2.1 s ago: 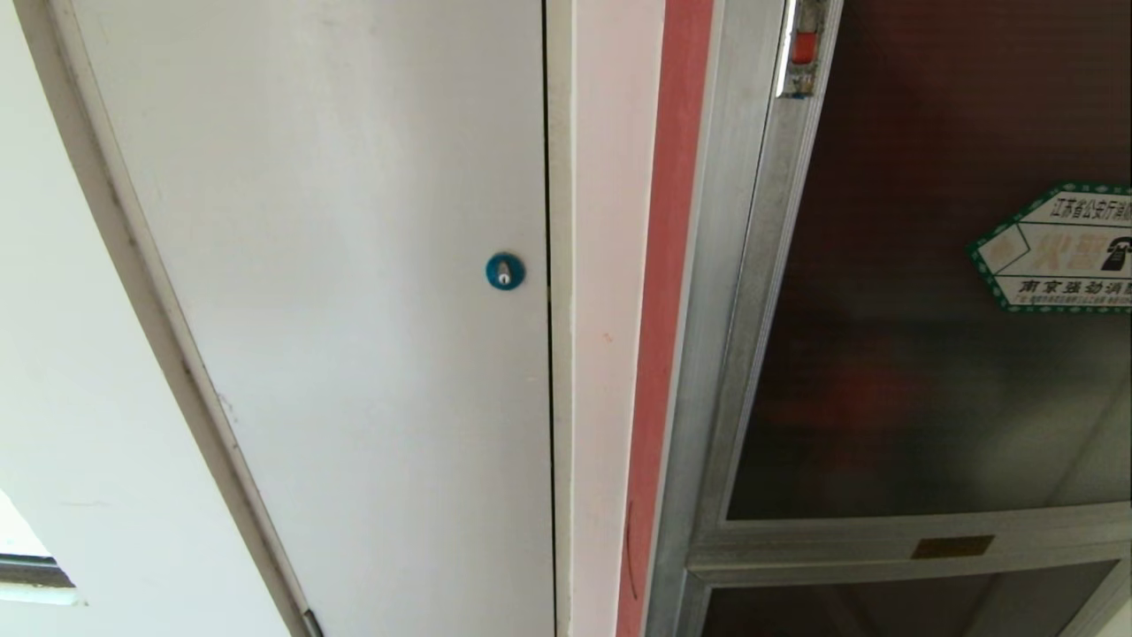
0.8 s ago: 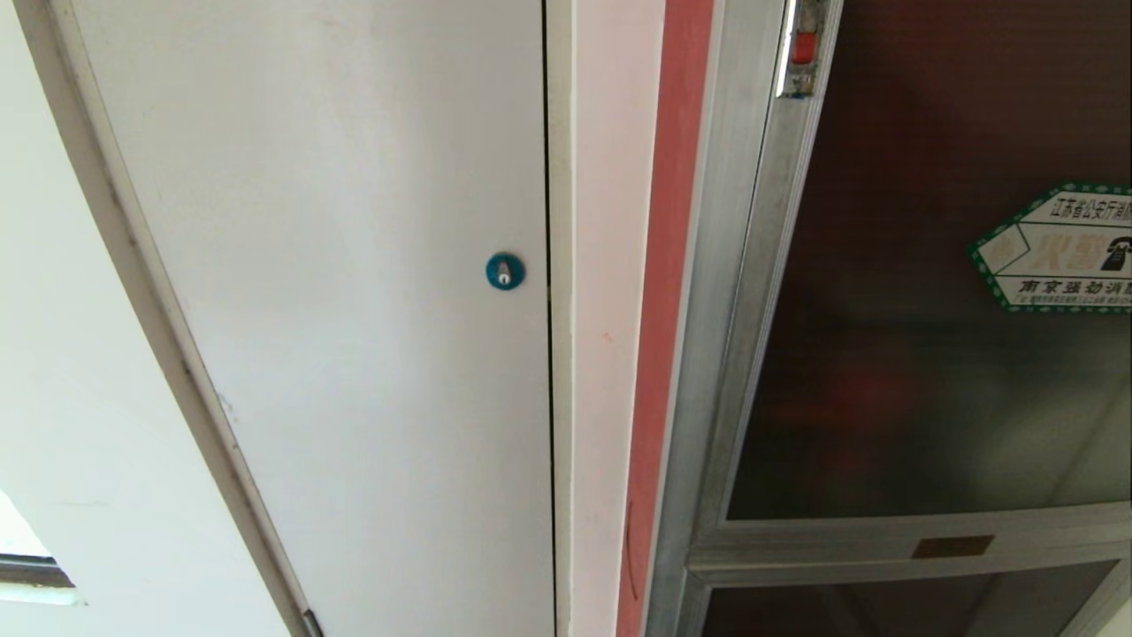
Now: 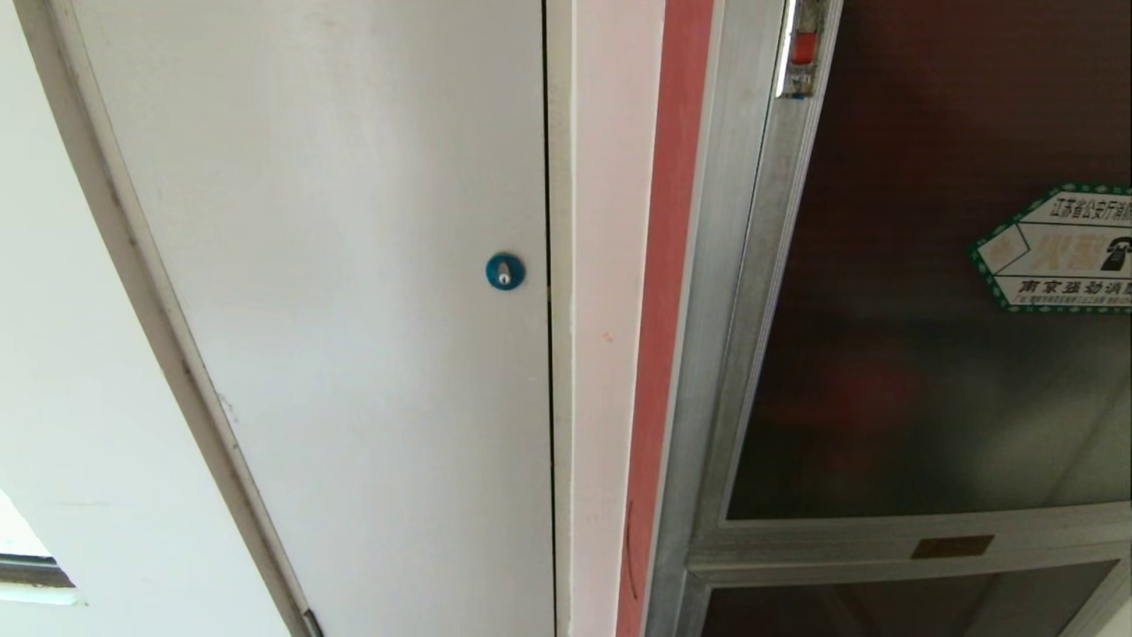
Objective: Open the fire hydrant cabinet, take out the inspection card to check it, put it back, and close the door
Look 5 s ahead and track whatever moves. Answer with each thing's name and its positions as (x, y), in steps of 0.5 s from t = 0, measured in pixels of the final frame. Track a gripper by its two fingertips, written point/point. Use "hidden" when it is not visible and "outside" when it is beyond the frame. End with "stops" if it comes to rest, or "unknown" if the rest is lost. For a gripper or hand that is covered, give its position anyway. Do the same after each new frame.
right gripper: outside (1102, 227)/(1102, 212) (986, 140)/(988, 126) (855, 67)/(857, 54) (808, 54)/(810, 42) (800, 51)/(802, 41) (802, 52)/(804, 42) (807, 63)/(809, 52) (819, 81)/(821, 70) (808, 137)/(811, 127) (788, 125)/(792, 116)

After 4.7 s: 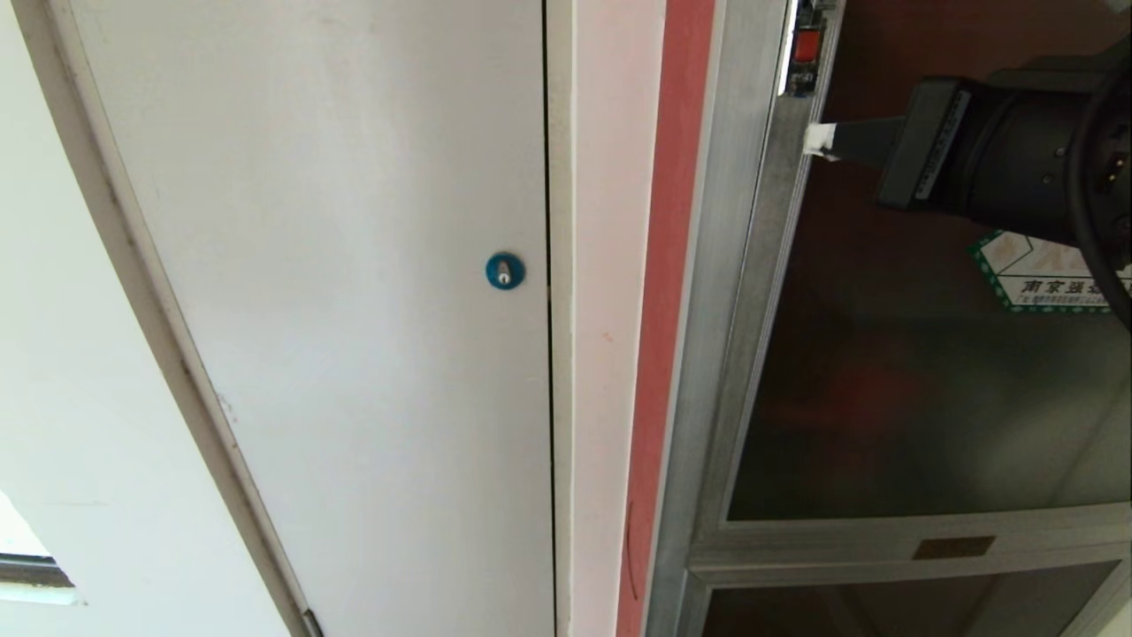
right gripper: (805, 143)/(808, 134) (779, 116)/(784, 107) (772, 79)/(777, 70) (806, 26)/(818, 16) (808, 10)/(838, 1) (769, 10)/(810, 4) (744, 11)/(794, 5) (764, 4)/(795, 1) (784, 1)/(800, 0) (796, 1)/(809, 0) (814, 1)/(828, 0)

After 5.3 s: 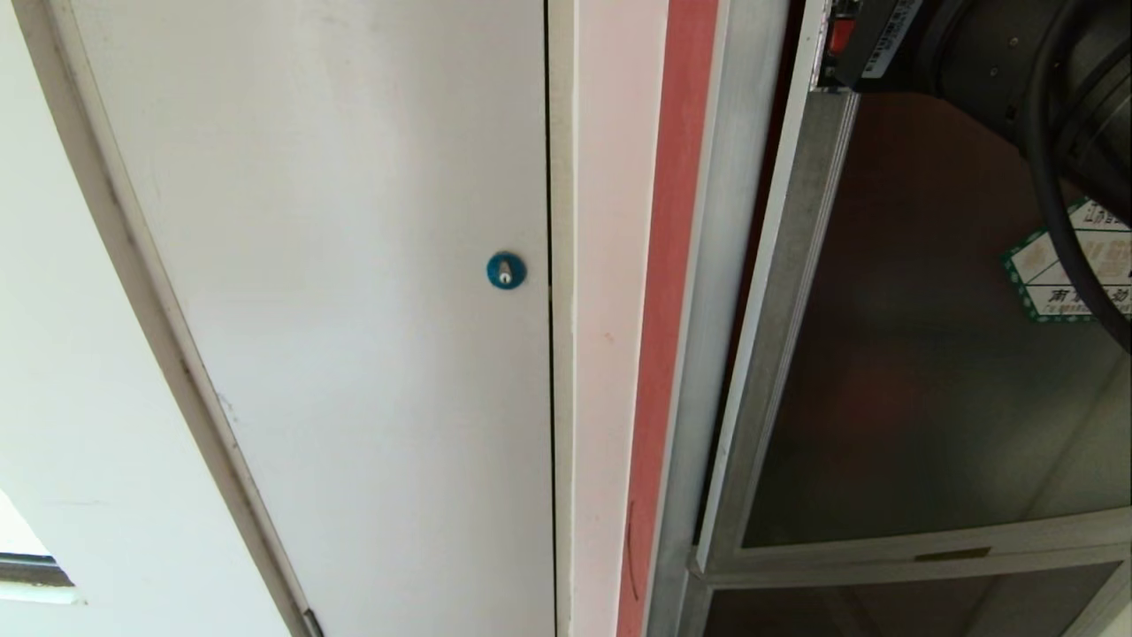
right gripper: (837, 0)/(851, 0) (863, 0)/(879, 0) (865, 0)/(915, 0) (860, 31)/(958, 23) (854, 67)/(1003, 50) (912, 99)/(996, 84) (970, 130)/(990, 119) (1090, 179)/(1097, 168) outside outside outside

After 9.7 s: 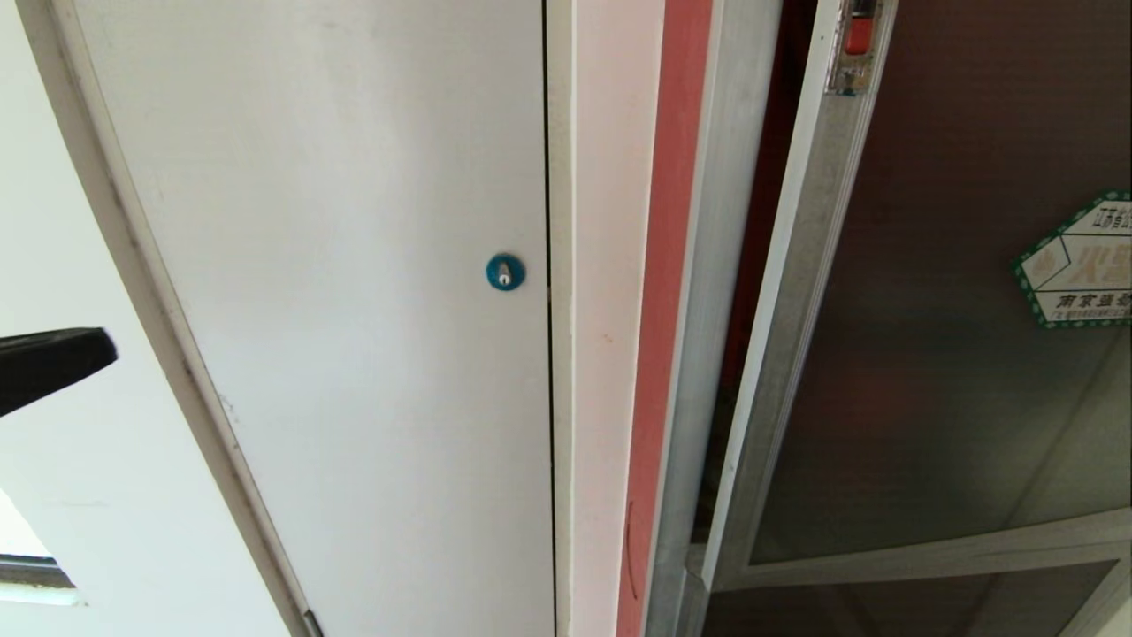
metal-framed glass cabinet door: (948, 294) (948, 294) (948, 294) (948, 294) (948, 294) (948, 294) (949, 295) (958, 305) (967, 314) (992, 341) (1030, 382)
left gripper: (113, 349)/(104, 338) (462, 267)/(458, 260) (574, 281)/(571, 275) (671, 302)/(667, 296) (732, 313)/(728, 307) (760, 320)/(757, 315) (771, 320)/(768, 315) (800, 335)/(796, 328) (829, 350)/(824, 342) (871, 398)/(861, 384) (954, 448)/(937, 428)

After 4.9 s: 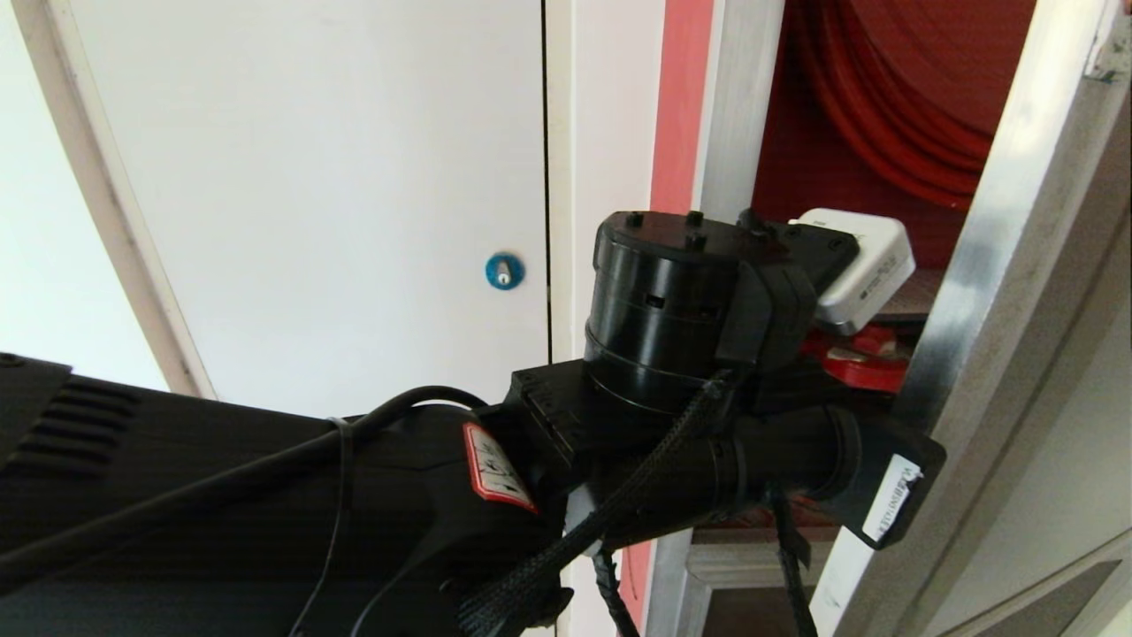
metal-framed glass cabinet door: (1022, 368) (1079, 474) hidden hidden hidden hidden hidden hidden hidden hidden hidden
left gripper: (937, 439)/(923, 421) (1059, 505)/(1028, 473) outside outside outside outside (707, 421)/(700, 412) (444, 366)/(438, 359) (206, 409)/(201, 401) outside outside

